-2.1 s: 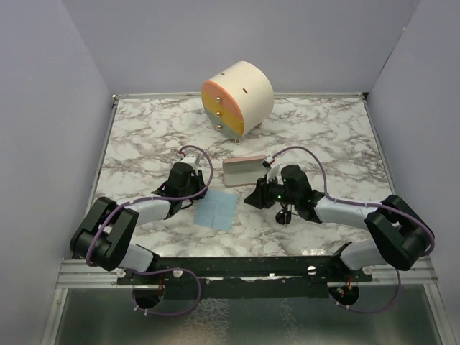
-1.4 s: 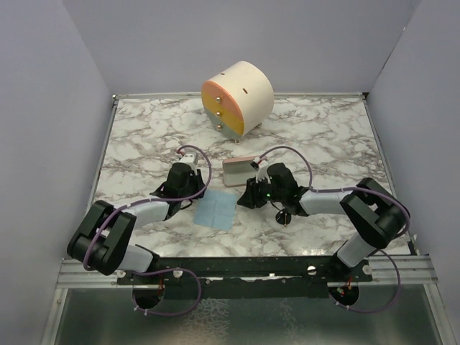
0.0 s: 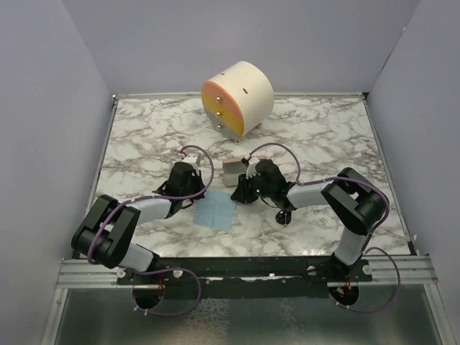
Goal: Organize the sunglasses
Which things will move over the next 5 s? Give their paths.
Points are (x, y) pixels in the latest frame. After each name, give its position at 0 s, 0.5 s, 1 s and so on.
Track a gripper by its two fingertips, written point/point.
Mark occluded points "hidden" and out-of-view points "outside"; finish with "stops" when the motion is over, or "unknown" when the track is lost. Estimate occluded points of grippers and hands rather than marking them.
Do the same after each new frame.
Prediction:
light blue cleaning cloth: (216, 210) (216, 210) (216, 209) (222, 206) (232, 207) (241, 218) (244, 224) (244, 226) (243, 227) (246, 232) (241, 236)
robot's left gripper: (206, 188)/(206, 188) (206, 188)/(206, 188) (207, 184)/(207, 184) (209, 186)/(210, 186) (218, 191)/(218, 192) (225, 209)/(226, 209) (230, 220)/(230, 221) (231, 219)/(232, 219) (232, 216)/(232, 216) (231, 229)/(231, 229) (226, 227)/(226, 227)
robot's right gripper: (231, 198)/(233, 197) (232, 198)/(233, 197) (234, 198)/(234, 198) (236, 193)/(237, 193) (246, 197)/(246, 197) (252, 208)/(252, 208) (256, 220)/(257, 219) (255, 222)/(256, 222) (255, 223)/(255, 223) (256, 227)/(256, 226) (254, 229)/(255, 228)

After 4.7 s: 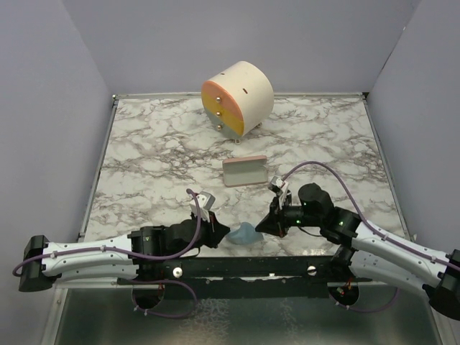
light blue cleaning cloth: (244, 234) (240, 236) (241, 233) (240, 229) (239, 228) (239, 227) (239, 224) (240, 222) (240, 223) (239, 224) (240, 227)
robot's left gripper: (229, 228)/(229, 229) (225, 226)/(225, 226) (227, 223)/(227, 223) (227, 213)/(227, 213) (226, 211)/(226, 211) (226, 207)/(226, 207) (226, 205)/(226, 205) (228, 203)/(228, 203) (223, 205)/(223, 205) (222, 207)/(222, 207) (225, 211)/(225, 211)
robot's right gripper: (256, 229)/(256, 228) (254, 226)/(254, 225) (254, 221)/(254, 220) (253, 218)/(253, 218) (253, 213)/(253, 213) (252, 211)/(253, 210) (252, 205)/(253, 204) (251, 202)/(252, 202) (253, 203)/(253, 203) (254, 207)/(255, 207) (256, 213)/(256, 213)

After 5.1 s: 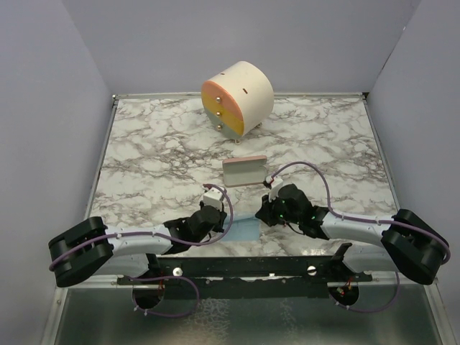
robot's left gripper: (226, 213)/(226, 213) (224, 215)/(225, 215) (223, 219)/(223, 219) (223, 221)/(224, 221) (224, 223)/(224, 223) (223, 223)/(223, 223) (224, 225)/(224, 225) (225, 227)/(225, 227) (224, 229)/(225, 229) (225, 231)/(225, 231) (226, 233)/(226, 233)
robot's right gripper: (256, 214)/(257, 214) (255, 218)/(256, 217) (254, 219)/(255, 219) (254, 221)/(254, 221) (254, 224)/(255, 223) (254, 225)/(254, 225) (254, 227)/(254, 226) (255, 227)/(255, 227) (255, 229)/(256, 228) (255, 230)/(256, 229) (255, 233)/(257, 232)

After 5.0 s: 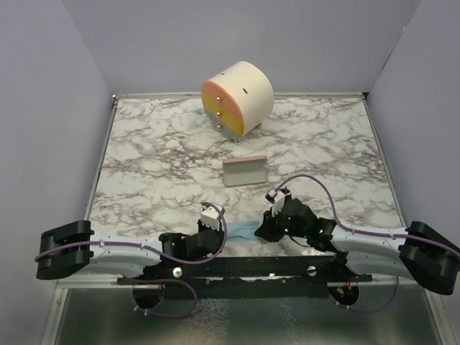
robot's right gripper: (255, 233)/(257, 232) (255, 234)/(256, 233) (255, 235)/(256, 233) (255, 235)/(256, 233) (256, 235)/(257, 234) (253, 226)/(253, 226) (250, 226)/(251, 226) (252, 231)/(253, 231) (251, 235)/(251, 235) (251, 240)/(251, 240) (251, 234)/(252, 233)

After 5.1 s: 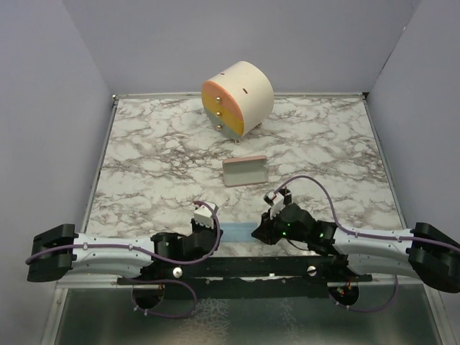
robot's left gripper: (217, 229)/(222, 231) (213, 231)/(222, 233) (213, 234)/(222, 235) (218, 234)/(226, 235) (218, 235)/(225, 235) (219, 236)/(224, 236) stops

